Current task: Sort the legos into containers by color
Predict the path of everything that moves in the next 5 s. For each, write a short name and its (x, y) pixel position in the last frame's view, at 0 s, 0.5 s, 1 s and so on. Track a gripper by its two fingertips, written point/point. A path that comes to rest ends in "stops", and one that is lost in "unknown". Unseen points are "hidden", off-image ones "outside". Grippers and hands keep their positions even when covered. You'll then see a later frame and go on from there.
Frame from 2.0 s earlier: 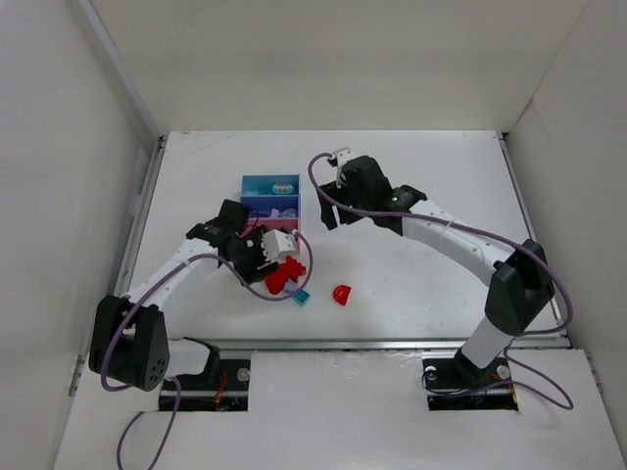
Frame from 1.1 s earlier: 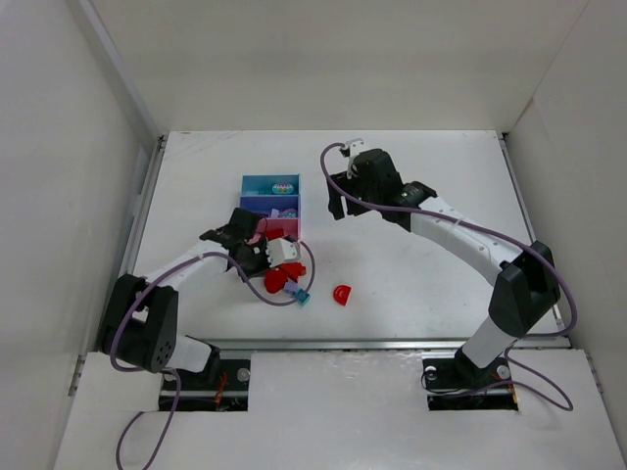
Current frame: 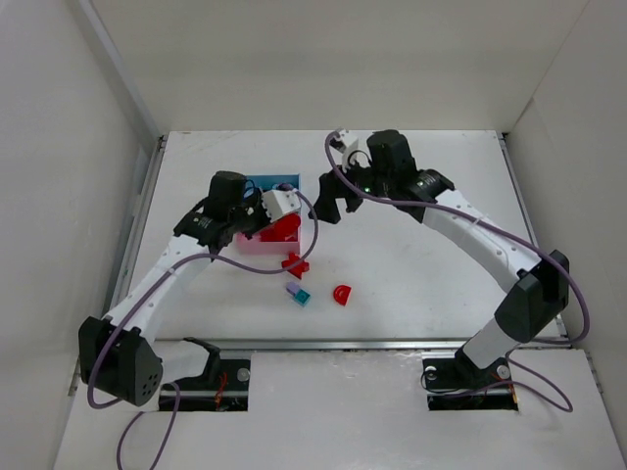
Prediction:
red rounded lego with flower print: (287, 224) (293, 210) hidden (313, 208) (310, 185) (284, 184) (274, 228) (285, 232) stops
small red lego brick: (277, 220) hidden hidden hidden hidden (231, 183) (225, 183) (232, 184) (241, 184) (246, 182) (249, 183)
purple lego with orange print: hidden hidden hidden hidden hidden (225, 182) (218, 181) (225, 182) (234, 182) (239, 181) (240, 182)
robot's left gripper: (266, 213)/(269, 218) (274, 189)/(277, 195) (271, 186)/(274, 192) (261, 184)/(265, 189) (242, 191)/(247, 195) (218, 192)/(224, 193) (215, 194)/(221, 195) (220, 194)/(225, 195) (234, 189)/(239, 193) stops
robot's right gripper: (309, 213)/(327, 195) (292, 208)/(308, 196) (293, 204)/(298, 200) (320, 217)/(326, 215) (322, 198)/(329, 195) (284, 179)/(292, 173) (275, 226)/(280, 217) (275, 228)/(289, 207) (253, 176)/(267, 164) (244, 186)/(257, 183) (244, 179)/(250, 178)

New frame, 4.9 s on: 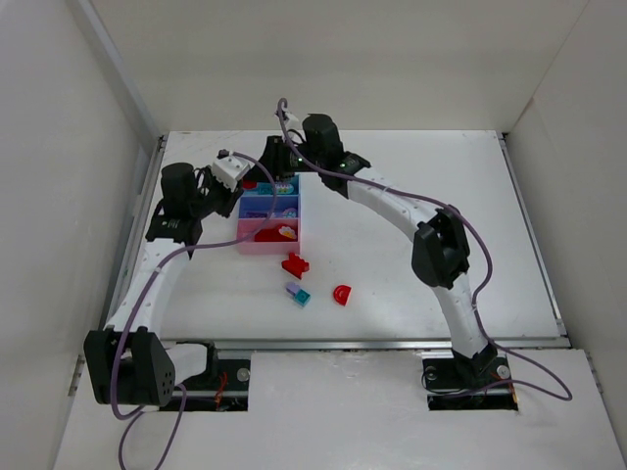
small red lego brick: (249, 183) (259, 192) (275, 218) (260, 235) stops
purple lego with orange print: (240, 182) (236, 181) (229, 179) (234, 181) (247, 198) hidden hidden (256, 210) stops
red arch lego: (342, 294) (342, 294) (342, 294) (342, 294) (342, 294) (342, 294) (342, 294) (342, 294) (344, 294) (374, 313) (419, 344)
robot's left gripper: (238, 185)/(243, 189) (233, 186)/(239, 189) (223, 187)/(229, 189) (224, 187)/(230, 189) (244, 208)/(248, 212) (242, 202)/(251, 213) (231, 184)/(256, 209) (204, 191)/(238, 206) (202, 204)/(237, 217) stops
robot's right gripper: (244, 179)/(250, 178) (251, 185)/(257, 184) (271, 210)/(278, 207) (264, 227)/(283, 213) (292, 194)/(314, 184) (307, 203)/(330, 194) (317, 206)/(341, 196) (326, 293)/(351, 275) (330, 296)/(356, 284) (343, 290)/(345, 289) (337, 273)/(348, 268)

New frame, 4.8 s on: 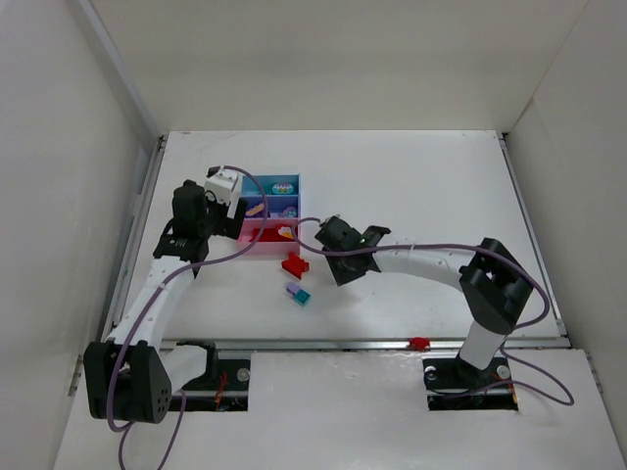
robot's left gripper: (202, 204)/(237, 217) (202, 202)/(237, 216) (203, 202)/(238, 216) (208, 199)/(242, 213) (210, 191)/(244, 205) (212, 189)/(247, 203) (210, 188)/(245, 203) (208, 189)/(243, 204) (205, 188)/(241, 203) stops
robot's right gripper: (340, 280)/(347, 277) (358, 258)/(390, 255) (401, 323)/(432, 332) (403, 341)/(425, 352) (404, 341)/(420, 352) (407, 329)/(417, 343) (413, 330)/(421, 347) (414, 338)/(422, 351) (416, 347)/(418, 349) (416, 347)/(416, 347) (410, 332)/(418, 343)

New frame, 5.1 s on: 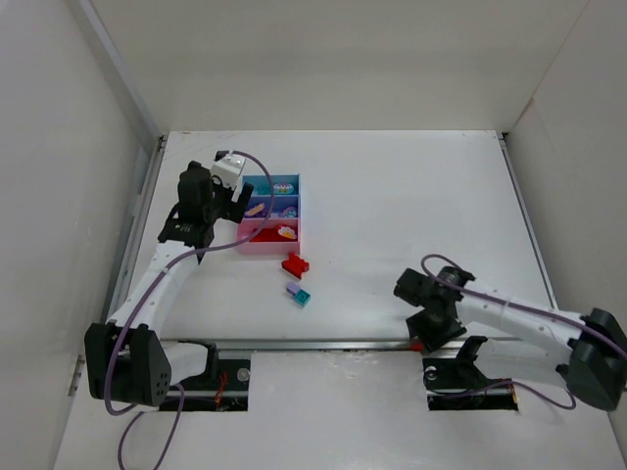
robot's left gripper: (203, 184)/(239, 199) (209, 187)/(244, 203) (208, 190)/(243, 205) (207, 191)/(242, 206) (207, 192)/(243, 205) (208, 192)/(243, 206) (211, 194)/(247, 208) (258, 212)/(280, 240) (344, 254)/(342, 283) (403, 304)/(393, 332) (423, 334)/(417, 351)
robot's right gripper: (414, 338)/(423, 352) (409, 341)/(423, 361) (415, 355)/(419, 360) (408, 346)/(422, 364) (409, 329)/(428, 352) (411, 340)/(420, 352) (414, 347)/(423, 357) (404, 303)/(417, 322) (427, 237)/(439, 261) (435, 197)/(463, 218) (422, 178)/(457, 193)

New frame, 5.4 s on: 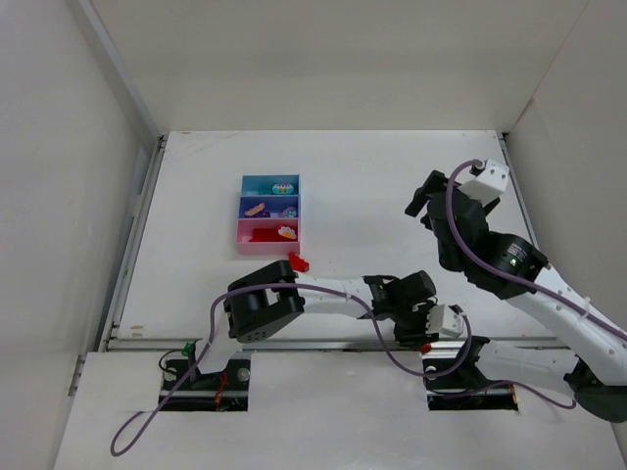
red arch lego: (421, 347) (423, 348) (429, 343) (411, 304) (328, 249) (265, 226) (257, 229) (260, 234) stops
robot's left gripper: (423, 339)/(421, 349) (423, 342)/(422, 348) (427, 343)/(426, 346) (424, 305)/(424, 307) (325, 221)/(326, 223) (253, 216)/(254, 217) (246, 213)/(257, 229) (199, 193)/(224, 200) (192, 225)/(218, 227) stops
robot's right gripper: (421, 188)/(455, 202) (425, 193)/(458, 208) (430, 197)/(462, 212) (422, 182)/(454, 198) (392, 138)/(424, 154) (356, 154)/(388, 162) (328, 178)/(363, 175) (305, 224)/(332, 210) (303, 260)/(315, 252) (302, 278)/(316, 265) (292, 275)/(311, 255)

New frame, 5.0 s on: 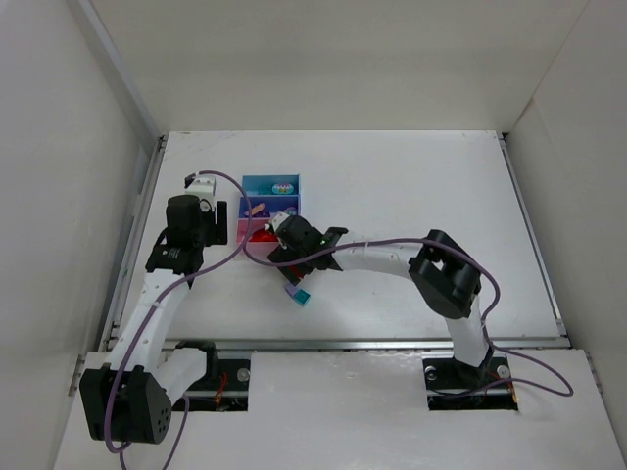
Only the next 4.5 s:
red stepped lego piece: (295, 266) hidden (298, 247) (301, 203) hidden hidden hidden (290, 209) (288, 218) (289, 228)
robot's left gripper: (193, 224)/(219, 226) (197, 224)/(221, 226) (229, 215)/(250, 225) (274, 188)/(291, 209) (286, 192)/(299, 201) (290, 197)/(295, 200) (290, 195)/(294, 198) (287, 199)/(292, 203) (287, 210)/(290, 219) (290, 218)/(291, 229)
robot's right gripper: (291, 274)/(310, 255) (295, 273)/(304, 262) (304, 247)/(316, 236) (309, 207)/(325, 199) (300, 210)/(316, 201) (299, 210)/(315, 201) (292, 212)/(308, 202) (282, 224)/(312, 200) (298, 235)/(313, 204) (299, 237)/(305, 216)

